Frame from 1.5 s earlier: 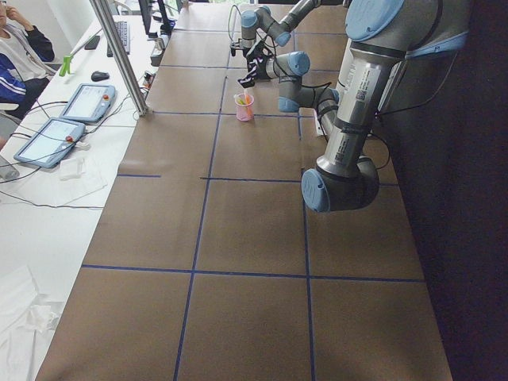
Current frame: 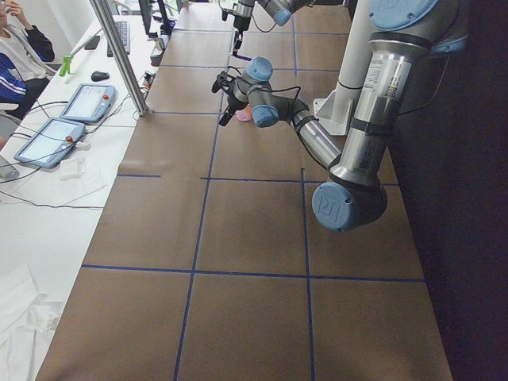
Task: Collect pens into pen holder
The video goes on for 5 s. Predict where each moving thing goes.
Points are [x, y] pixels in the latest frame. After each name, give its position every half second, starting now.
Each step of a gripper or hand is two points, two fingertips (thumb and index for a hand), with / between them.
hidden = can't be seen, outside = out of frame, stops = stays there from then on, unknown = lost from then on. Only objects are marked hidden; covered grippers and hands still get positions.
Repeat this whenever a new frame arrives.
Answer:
purple pen: [242, 57] hidden hidden hidden hidden hidden hidden hidden hidden [245, 106] [245, 106]
hand on the left: [2, 8]/[3, 2] [2, 8]/[3, 2] [2, 9]/[3, 2] [2, 9]/[2, 2] [3, 10]/[3, 3] [3, 12]/[4, 5] [4, 18]/[6, 10] [5, 24]/[7, 16] [3, 22]/[5, 13] [2, 20]/[3, 11] [4, 23]/[8, 14]
hand on the right: [8, 10]/[6, 3] [8, 10]/[5, 3] [8, 10]/[5, 4] [8, 10]/[5, 4] [9, 11]/[6, 4] [10, 11]/[7, 4] [13, 10]/[11, 3] [16, 9]/[15, 1] [18, 8]/[18, 0] stops
robot's left gripper: [221, 124]/[231, 109] [219, 132]/[228, 116] [217, 133]/[226, 118] [217, 135]/[226, 119] [216, 137]/[225, 121] [216, 139]/[225, 123] [216, 140]/[224, 125] [215, 140]/[224, 124] [210, 149]/[218, 130] [191, 188]/[199, 166] [191, 236]/[197, 211]
robot's right gripper: [236, 58]/[236, 57] [229, 56]/[229, 55] [231, 63]/[231, 62] [235, 76]/[234, 74] [234, 84]/[233, 82] [235, 93]/[234, 91] [239, 97]/[236, 93] [244, 91]/[237, 82] [243, 70]/[237, 62] [237, 42]/[236, 32] [234, 19]/[232, 10]

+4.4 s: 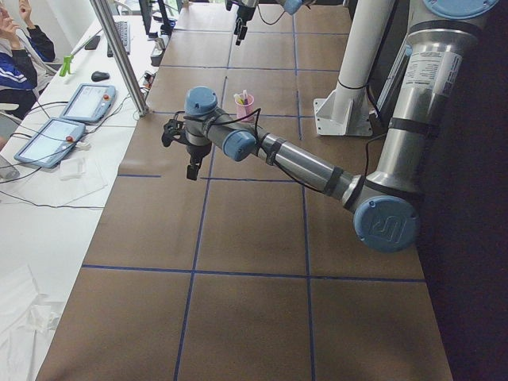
hand on the left: [2, 19]/[2, 10] [4, 23]/[7, 14] [6, 26]/[12, 17] [8, 29]/[15, 20] [10, 30]/[16, 22] [11, 32]/[17, 23] [10, 32]/[17, 23] [8, 30]/[17, 21] [7, 30]/[17, 21] [17, 35]/[24, 27] [38, 47]/[43, 44]
hand on the right: [20, 8]/[21, 0] [20, 7]/[20, 0] [19, 7]/[19, 0] [19, 9]/[19, 3] [19, 19]/[17, 13] [19, 29]/[16, 23] [18, 31]/[14, 26] [17, 29]/[13, 23] [17, 29]/[12, 24] [20, 30]/[17, 25] [23, 32]/[20, 27]
robot's left gripper: [194, 180]/[202, 159] [190, 229]/[196, 205] [207, 264]/[208, 236] [223, 279]/[224, 250] [226, 286]/[228, 256] stops
robot's right gripper: [238, 47]/[236, 37] [234, 23]/[232, 13] [239, 8]/[238, 2] [247, 7]/[247, 1] [254, 1]/outside outside stops

